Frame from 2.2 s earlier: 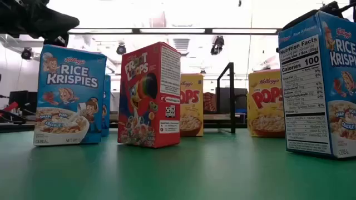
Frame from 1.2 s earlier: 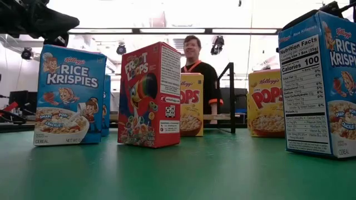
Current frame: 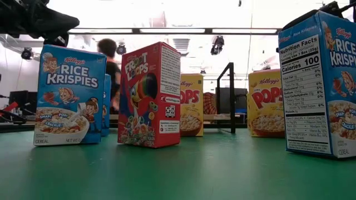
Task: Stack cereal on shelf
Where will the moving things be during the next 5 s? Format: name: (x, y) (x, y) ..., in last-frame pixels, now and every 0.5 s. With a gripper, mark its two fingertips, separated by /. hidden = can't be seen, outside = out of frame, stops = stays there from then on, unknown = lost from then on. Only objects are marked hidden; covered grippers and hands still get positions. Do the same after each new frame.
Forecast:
robot's left gripper: (78, 23)/(78, 23) (78, 23)/(78, 23) (78, 23)/(78, 23) (78, 23)/(78, 23) (78, 23)/(78, 23) (78, 23)/(78, 23) (78, 23)/(78, 23) (78, 23)/(78, 23) outside outside outside
robot's right gripper: (272, 58)/(272, 58) (272, 58)/(272, 58) (272, 58)/(272, 58) (272, 58)/(272, 58) (272, 58)/(272, 58) (272, 58)/(272, 58) (272, 58)/(272, 58) (271, 34)/(271, 34) outside outside outside

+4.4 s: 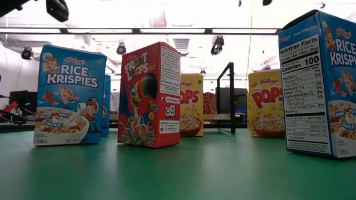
yellow Corn Pops box: (185, 105) (185, 105) (185, 105) (185, 105) (185, 105) (185, 105) (185, 105) (185, 105) (185, 104) (182, 91) (172, 63)
robot's right gripper: outside outside (201, 1)/(201, 1) (179, 28)/(179, 28) (163, 44)/(163, 44) (158, 43)/(159, 44) (186, 55)/(186, 61) (188, 80)/(186, 84) (188, 82)/(186, 84) (186, 63)/(186, 66) (180, 51)/(180, 52)

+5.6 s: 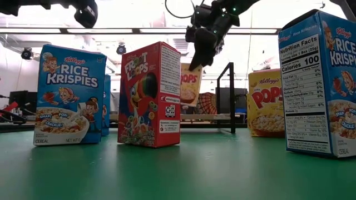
yellow Corn Pops box: (186, 84) (185, 84) (191, 90) (195, 93) stops
robot's right gripper: (190, 70)/(190, 73) (188, 69)/(189, 72) (187, 68)/(188, 72) (188, 47)/(188, 54) (195, 76)/(195, 76) (192, 86)/(192, 86) (180, 64)/(180, 64) (182, 56)/(182, 56) (177, 43)/(177, 43) (182, 42)/(182, 42) (189, 56)/(189, 56)

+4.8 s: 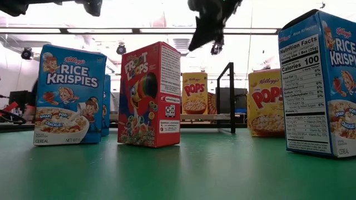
robot's right gripper: (189, 51)/(189, 52) (193, 57)/(193, 57) (190, 60)/(190, 64) (192, 72)/(192, 73) (194, 78)/(195, 80) (193, 76)/(193, 77) (191, 71)/(191, 71) (193, 83)/(193, 84) stops

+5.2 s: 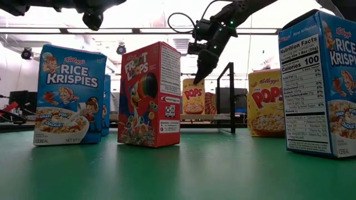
robot's left gripper: outside outside outside (123, 19)/(123, 19) (100, 32)/(100, 32) (84, 37)/(84, 35) (85, 64)/(93, 58) (84, 75)/(91, 72) (88, 76)/(97, 72) (88, 69)/(97, 63) (89, 73)/(97, 68)
robot's right gripper: (194, 83)/(194, 84) (194, 83)/(194, 84) (192, 67)/(193, 69) (188, 28)/(186, 34) (179, 13)/(179, 17) (186, 17)/(186, 21) (189, 23)/(188, 28) (189, 20)/(187, 24) stops

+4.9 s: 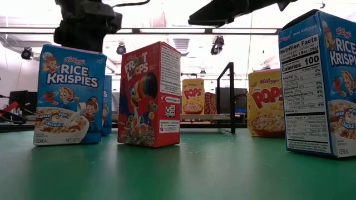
blue Rice Krispies box: (92, 105) (92, 105) (92, 105) (104, 75) (130, 49) (130, 75) (126, 81) (124, 89) (125, 91) (126, 93) (127, 95)
robot's left gripper: (88, 73)/(97, 68) (91, 78)/(99, 75) (92, 83)/(98, 81) (103, 64)/(105, 60) (130, 33)/(128, 32) (129, 59)/(126, 60) (125, 65)/(122, 65) (124, 74)/(121, 74) (126, 74)/(123, 74) (128, 81)/(126, 81) (128, 81)/(126, 82)

